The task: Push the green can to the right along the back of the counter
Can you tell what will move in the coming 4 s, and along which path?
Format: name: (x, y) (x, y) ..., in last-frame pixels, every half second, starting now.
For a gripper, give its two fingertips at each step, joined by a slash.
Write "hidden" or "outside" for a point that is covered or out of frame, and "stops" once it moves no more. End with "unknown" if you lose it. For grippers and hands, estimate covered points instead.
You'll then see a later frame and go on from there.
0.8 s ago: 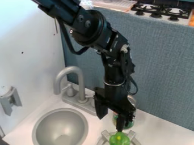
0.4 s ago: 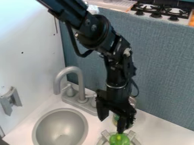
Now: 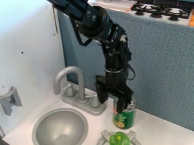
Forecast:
green can: (124, 112) (124, 112) (124, 112) (124, 112) (125, 112) (141, 118) (164, 124) (169, 123) (171, 123)
robot gripper: (102, 103)/(119, 113) (95, 90)/(110, 99) (89, 87)/(104, 97) (88, 87)/(102, 97) (93, 91)/(106, 101) (109, 102)/(122, 112) (132, 115)/(145, 126) (136, 121)/(151, 133) (139, 124)/(154, 138)

